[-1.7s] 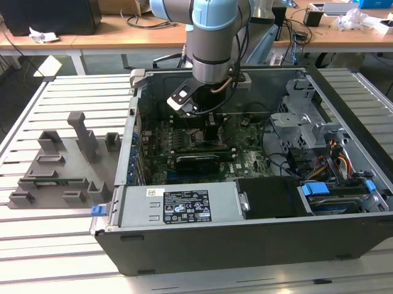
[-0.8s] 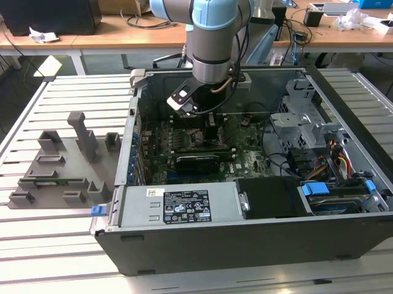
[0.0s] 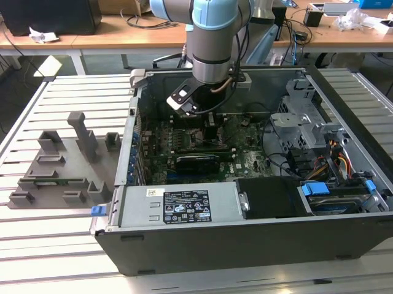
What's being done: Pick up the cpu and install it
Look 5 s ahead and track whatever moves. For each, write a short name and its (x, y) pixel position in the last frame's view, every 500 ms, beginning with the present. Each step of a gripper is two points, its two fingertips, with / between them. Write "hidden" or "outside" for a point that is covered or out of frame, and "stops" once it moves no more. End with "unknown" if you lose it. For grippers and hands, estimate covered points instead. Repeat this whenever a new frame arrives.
black robot gripper: (208, 142)/(207, 133) (208, 142)/(207, 132) (208, 142)/(207, 133) (208, 142)/(207, 133) (208, 142)/(207, 133) (208, 141)/(207, 131) (208, 140)/(207, 128) (208, 130)/(208, 119) (209, 118)/(208, 109) (209, 112)/(208, 103) (209, 110)/(208, 102)

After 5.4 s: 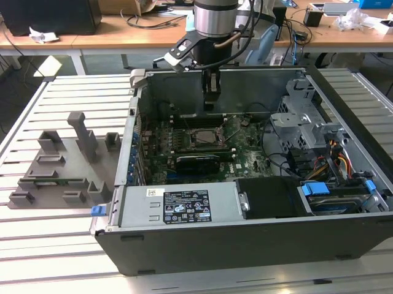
black robot gripper: (209, 110)/(208, 102) (211, 111)/(211, 102) (224, 111)/(224, 102) (236, 112)/(235, 103) (243, 115)/(241, 106) (244, 119)/(242, 110) (242, 121)/(240, 113) (240, 121)/(238, 113) stops

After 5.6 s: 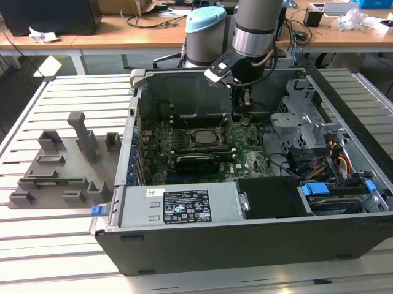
metal CPU socket cover: (224, 126) (223, 126) (222, 126) (221, 126) (221, 126) (218, 127) (210, 134) (206, 137) stops
black robot gripper: (236, 121)/(235, 113) (235, 121)/(234, 113) (233, 121)/(232, 113) (232, 121)/(231, 113) (230, 121)/(229, 113) (228, 121)/(227, 113) (225, 122)/(224, 113) (220, 124)/(219, 115) (212, 128)/(212, 119) (201, 132)/(201, 123) (196, 134)/(196, 125)

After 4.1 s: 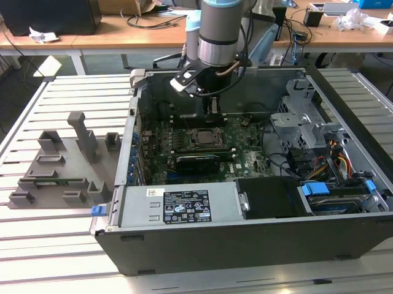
black robot gripper: (209, 129)/(209, 121) (199, 132)/(199, 124) (195, 134)/(195, 125) (193, 135)/(193, 126) (193, 136)/(193, 127) (193, 136)/(193, 127) (195, 136)/(195, 127) (201, 136)/(201, 127) (209, 134)/(208, 125) (210, 126)/(209, 117) (210, 122)/(209, 113)

